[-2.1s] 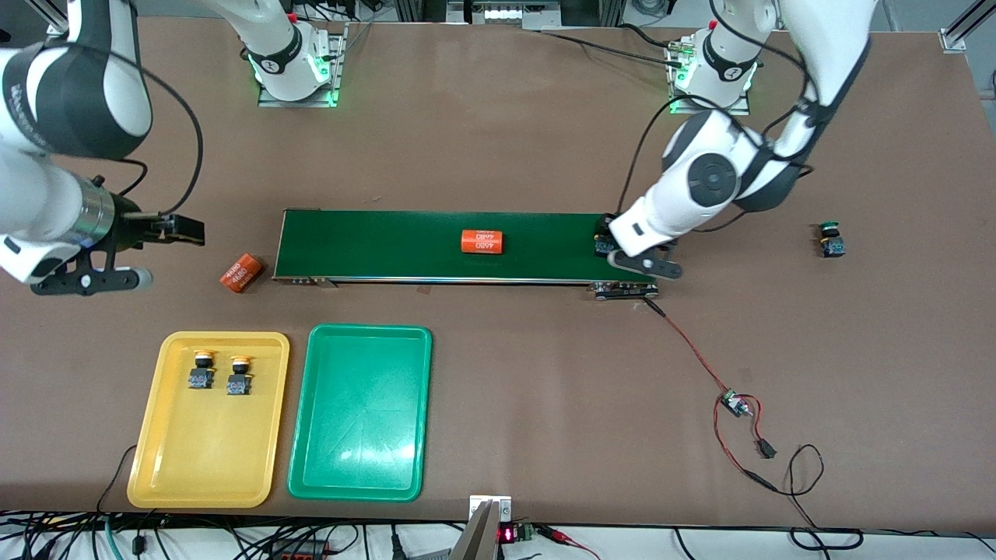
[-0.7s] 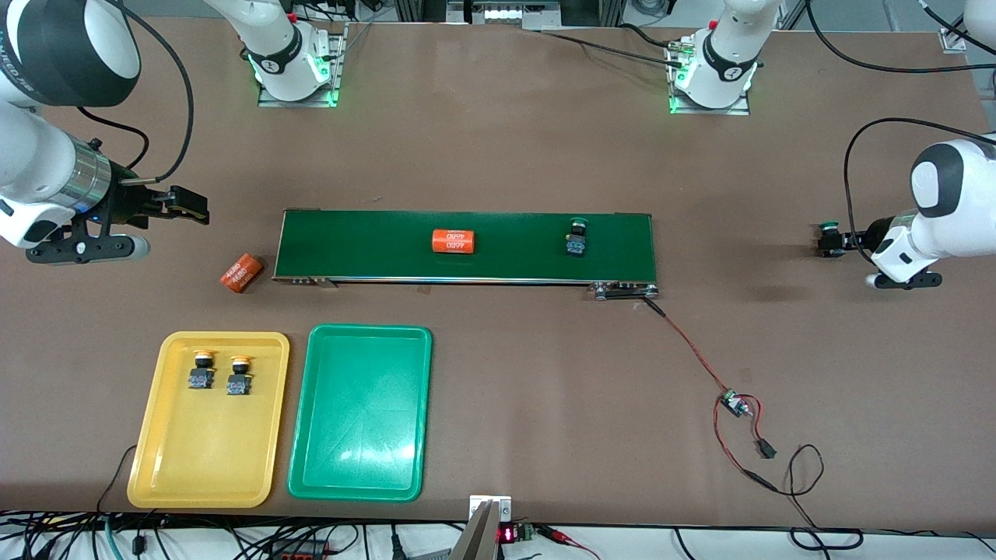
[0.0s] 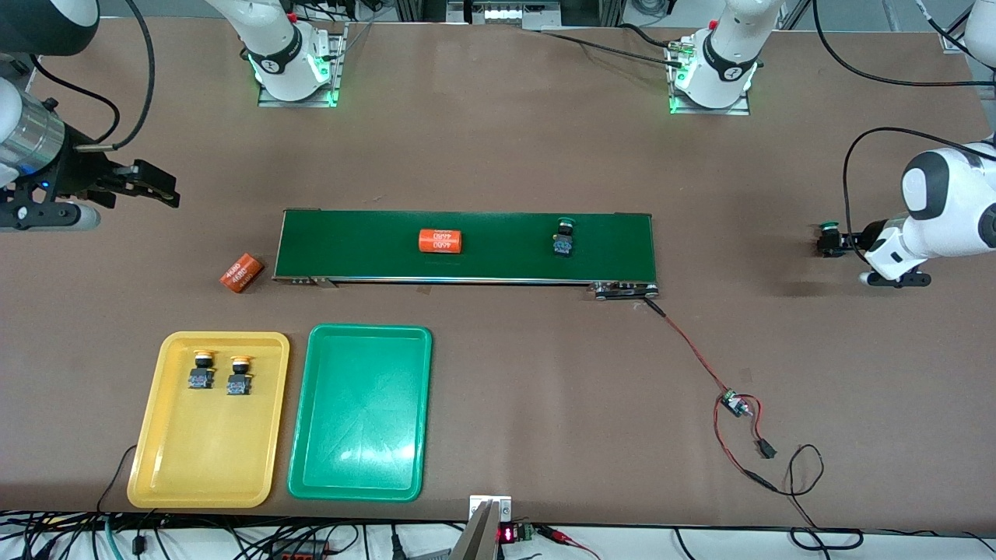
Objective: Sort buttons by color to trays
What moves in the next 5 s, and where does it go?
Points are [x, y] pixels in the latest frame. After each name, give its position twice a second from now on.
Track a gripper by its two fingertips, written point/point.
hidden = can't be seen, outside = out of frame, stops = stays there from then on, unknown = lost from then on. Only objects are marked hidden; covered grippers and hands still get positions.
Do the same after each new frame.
orange cylinder: [440, 241] [430, 241] [420, 241] [409, 240] [400, 240] [391, 240] [380, 240] [372, 240] [363, 240] [354, 240] [347, 240]
green-capped push button: [563, 238] [553, 238] [543, 238] [532, 238] [523, 238] [514, 238] [503, 238] [495, 238] [486, 238] [477, 238] [468, 238]
green-capped push button: [831, 240] [830, 241] [821, 252] [763, 248] [700, 241] [649, 236] [612, 233] [612, 238] [610, 241] [600, 241] [591, 241]
robot's left gripper: [820, 245]/[857, 245] [822, 238]/[844, 240] [811, 251]/[828, 255] [754, 247]/[771, 253] [677, 237]/[694, 242] [622, 231]/[640, 232] [606, 235]/[624, 236] [605, 238]/[625, 238] [607, 252]/[646, 251] [654, 271]/[697, 267] [772, 276]/[822, 270]
robot's right gripper: [116, 203]/[174, 202] [124, 204]/[181, 203] [123, 204]/[181, 203] [121, 204]/[178, 203] [119, 204]/[176, 204] [121, 207]/[178, 207] [120, 209]/[176, 209] [125, 216]/[181, 217] [135, 221]/[191, 220] [174, 234]/[228, 230] [290, 247]/[339, 247]

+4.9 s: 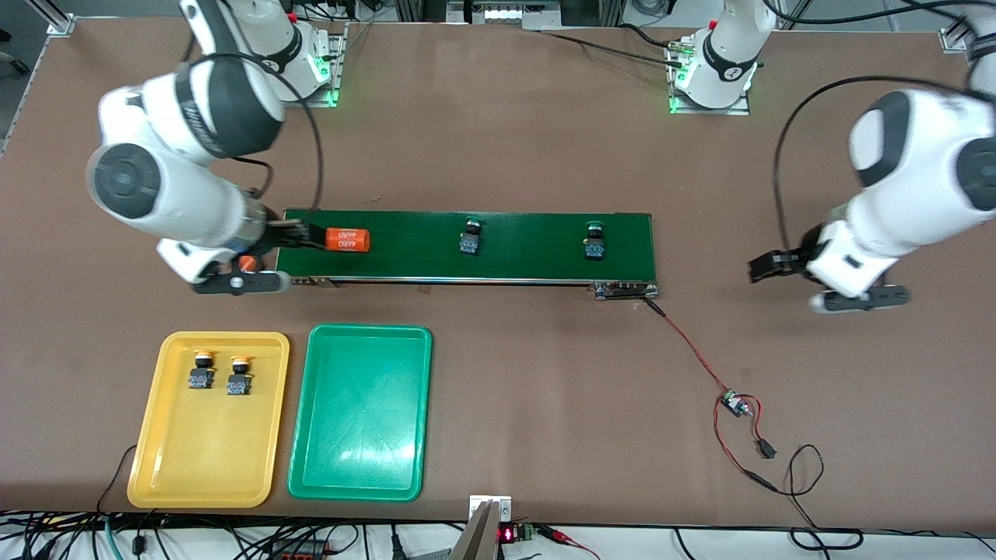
orange cylinder: [347, 240] hidden hidden [320, 240] [310, 239] [302, 238] hidden hidden [261, 238] [246, 235] hidden
green-capped push button: [470, 238] [460, 238] [451, 238] [447, 238] hidden hidden hidden [336, 359] stops
green-capped push button: [593, 241] [584, 241] [576, 241] [567, 241] [558, 241] [551, 241] [540, 241] [532, 241] [524, 241] [515, 241] [507, 241]
robot's left gripper: [750, 278]/[797, 273] [814, 271]/[870, 266] [831, 248]/[891, 244] [835, 246]/[895, 241] [829, 246]/[890, 243] [843, 236]/[906, 232] [862, 226]/[924, 220] [867, 226]/[931, 228] [864, 226]/[929, 228] [861, 224]/[925, 227] [857, 222]/[921, 226]
robot's right gripper: [264, 247]/[314, 245] [367, 238]/[413, 245] [409, 242]/[451, 250] [417, 237]/[455, 243] [424, 244]/[442, 246] [391, 271]/[410, 274] [325, 347]/[345, 350] [319, 363]/[338, 364] [323, 364]/[343, 364] [306, 371]/[351, 371] [310, 320]/[358, 320]

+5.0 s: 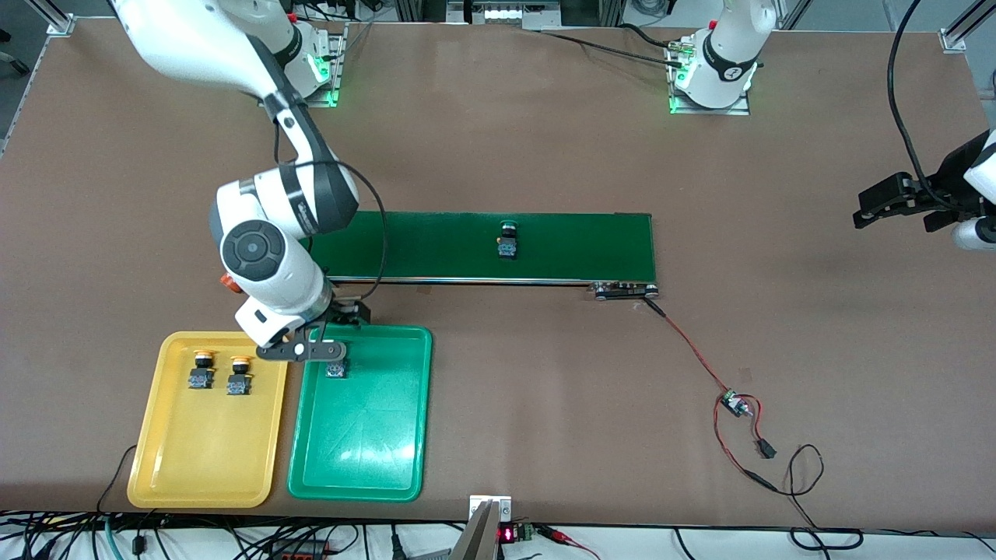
green-capped push button: [507, 241] [497, 241] [488, 241] [481, 241] hidden hidden hidden hidden [381, 362] stops
robot's right gripper: [308, 324]/[356, 324] [380, 262]/[427, 267] [439, 243]/[483, 247] [454, 246]/[496, 249] [455, 246]/[488, 248] [448, 263]/[467, 264] [370, 329]/[389, 330] [361, 375]/[380, 375] [370, 375]/[388, 375] [367, 373]/[393, 372] [341, 370]/[386, 368]

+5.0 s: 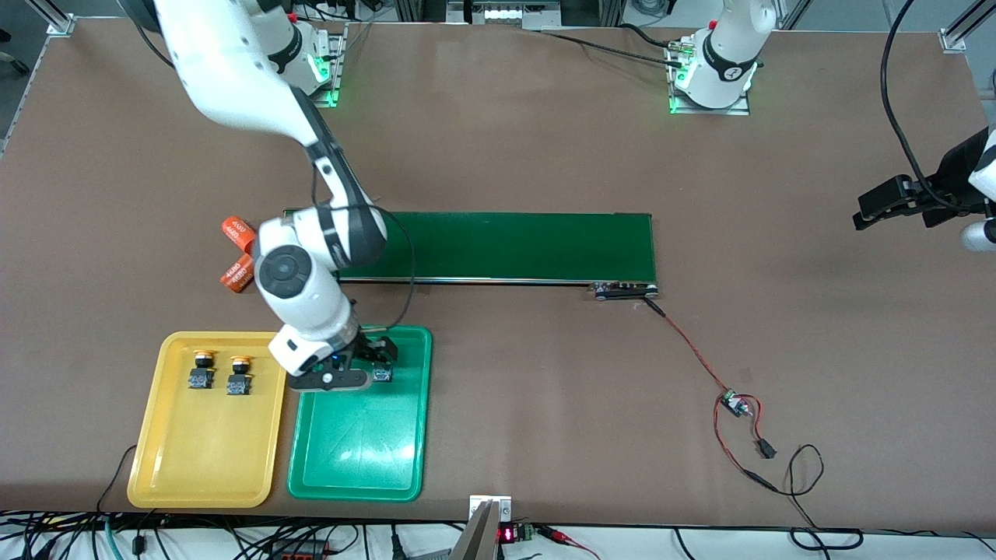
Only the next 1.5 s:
robot's right gripper: [336, 366]/[382, 364] [231, 298]/[285, 297] [144, 245]/[202, 247] [97, 223]/[154, 224]

